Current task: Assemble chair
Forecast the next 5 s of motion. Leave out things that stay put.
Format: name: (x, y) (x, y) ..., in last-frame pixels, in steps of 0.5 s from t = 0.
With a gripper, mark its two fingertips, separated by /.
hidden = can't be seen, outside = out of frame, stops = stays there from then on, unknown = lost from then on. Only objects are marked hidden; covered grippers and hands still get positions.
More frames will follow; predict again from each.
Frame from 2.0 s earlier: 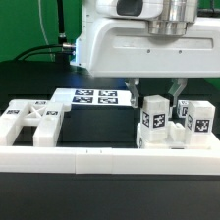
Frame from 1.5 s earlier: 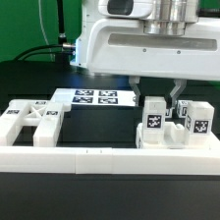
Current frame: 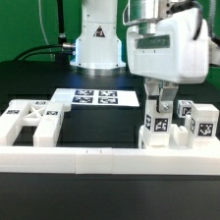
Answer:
white chair leg: (203, 126) (203, 126) (203, 126) (203, 126) (203, 126) (198, 125) (202, 126) stops
white chair seat: (175, 145) (175, 145) (175, 145) (175, 145) (175, 145) (170, 144) (173, 145) stops
gripper: (156, 107)/(163, 111) (153, 107)/(169, 113) (143, 108)/(178, 114) (133, 112)/(178, 115) (131, 113)/(177, 114) (143, 113)/(163, 114) (147, 112)/(166, 115) (152, 112)/(163, 116) (156, 112)/(159, 117) (147, 110)/(166, 119) (136, 112)/(173, 118)

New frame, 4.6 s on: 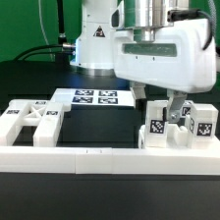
gripper: (144, 111)/(169, 119) (134, 112)/(175, 117) (131, 113)/(176, 116) (137, 113)/(171, 116) (145, 114)/(164, 116) (149, 113)/(164, 117) (155, 112)/(162, 117) (156, 111)/(162, 119) (146, 110)/(171, 120) (141, 112)/(181, 119) (138, 114)/(182, 118)

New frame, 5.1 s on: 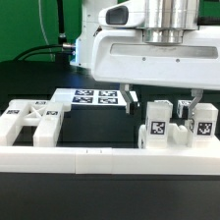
white chair leg: (157, 125) (156, 125) (156, 125) (156, 124) (155, 123) (152, 122) (149, 122) (149, 122) (149, 122) (154, 123) (157, 124)
white chair leg: (202, 125) (201, 125) (202, 125) (202, 125) (201, 124) (199, 125) (196, 126) (196, 126) (196, 126) (199, 125) (201, 124)
gripper: (137, 114)/(182, 118) (146, 115)/(166, 116) (148, 115)/(168, 117) (150, 113)/(164, 117) (153, 112)/(158, 116) (153, 111)/(152, 116) (152, 110)/(149, 118) (144, 108)/(162, 119) (140, 109)/(171, 119) (135, 109)/(177, 115) (138, 106)/(180, 111)

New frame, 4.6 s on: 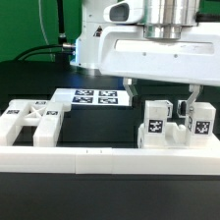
white chair leg: (156, 124) (157, 124) (156, 124) (155, 124) (155, 124) (155, 124) (155, 124) (155, 124) (156, 123) (158, 122) (148, 103)
white chair leg: (200, 124) (201, 124) (200, 124) (200, 124) (200, 124) (200, 124) (200, 124) (200, 124) (200, 124) (201, 123) (192, 106)
white chair seat: (174, 143) (174, 143) (173, 143) (173, 143) (173, 143) (173, 143) (173, 143) (173, 143) (173, 142) (172, 141) (159, 123)
gripper: (138, 108)/(180, 113) (138, 107)/(180, 111) (123, 105)/(166, 108) (123, 105)/(166, 108) (126, 102)/(167, 104) (134, 113)/(174, 115) (132, 117)/(171, 119) (129, 136)/(167, 139) (130, 139)/(161, 142) (136, 138)/(156, 140) (126, 117)/(146, 118)

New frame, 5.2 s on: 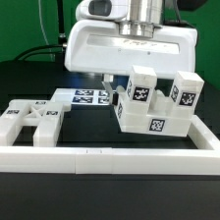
white chair leg: (141, 90) (139, 99) (123, 105) (106, 111) (101, 130) (100, 132) (97, 131) stops
white chair leg: (186, 95) (185, 101) (166, 108) (148, 114) (142, 132) (140, 134) (137, 133) stops
white chair seat: (151, 112) (152, 109) (138, 104) (125, 100) (123, 109) (122, 109) (120, 108) stops
gripper: (117, 104)/(138, 106) (120, 101)/(140, 101) (112, 94)/(132, 95) (98, 87)/(117, 89) (93, 94)/(112, 96) (80, 97)/(116, 100) (72, 96)/(109, 99) (71, 97)/(109, 101) (46, 93)/(88, 94) (29, 96)/(72, 95) (9, 101)/(53, 100)

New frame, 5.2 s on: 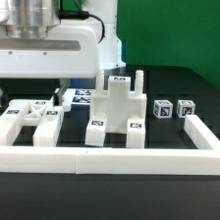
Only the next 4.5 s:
white chair backrest: (33, 122) (33, 122) (33, 122) (32, 122) (30, 122) (29, 122) (27, 108) (25, 84) (26, 69) (42, 57)
gripper: (7, 105)/(51, 104) (13, 113)/(56, 113) (25, 122)/(67, 123) (24, 132)/(65, 133) (21, 136)/(61, 138) (34, 137)/(52, 138) (34, 125)/(52, 126) (30, 80)/(50, 81) (31, 80)/(50, 80) (47, 64)/(66, 64)

